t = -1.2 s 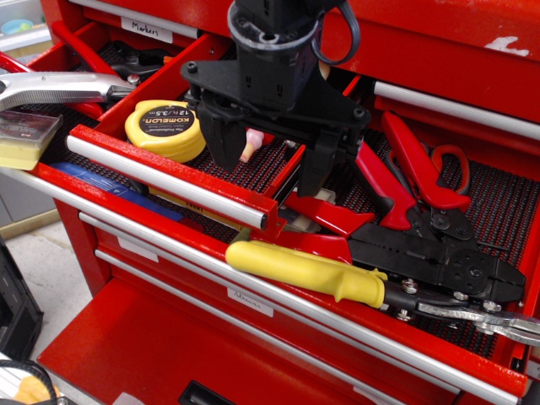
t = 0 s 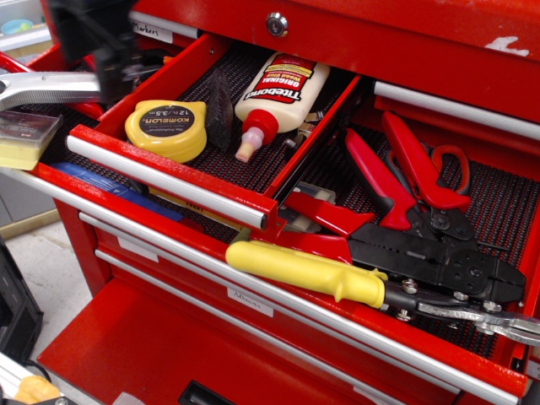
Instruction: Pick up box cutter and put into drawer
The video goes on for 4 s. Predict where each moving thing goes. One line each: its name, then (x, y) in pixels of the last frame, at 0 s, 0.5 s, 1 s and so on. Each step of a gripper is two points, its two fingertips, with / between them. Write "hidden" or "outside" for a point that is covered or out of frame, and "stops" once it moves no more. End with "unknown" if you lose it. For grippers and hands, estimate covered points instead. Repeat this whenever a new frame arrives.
silver box cutter: (59, 89) (59, 89) (59, 89) (61, 91) (63, 94) (67, 73) (72, 35) (139, 43) (180, 47)
red-handled cutting pliers: (69, 78) (69, 78) (69, 78) (69, 79) (69, 80) (65, 84) (59, 89) stops
black robot gripper: (76, 72)/(116, 103) (66, 57)/(77, 86) (64, 66)/(67, 95) (71, 83)/(72, 109) (79, 98)/(78, 122) (78, 84)/(75, 104) (72, 49)/(67, 65) (162, 61)/(158, 77) (217, 68)/(212, 84)

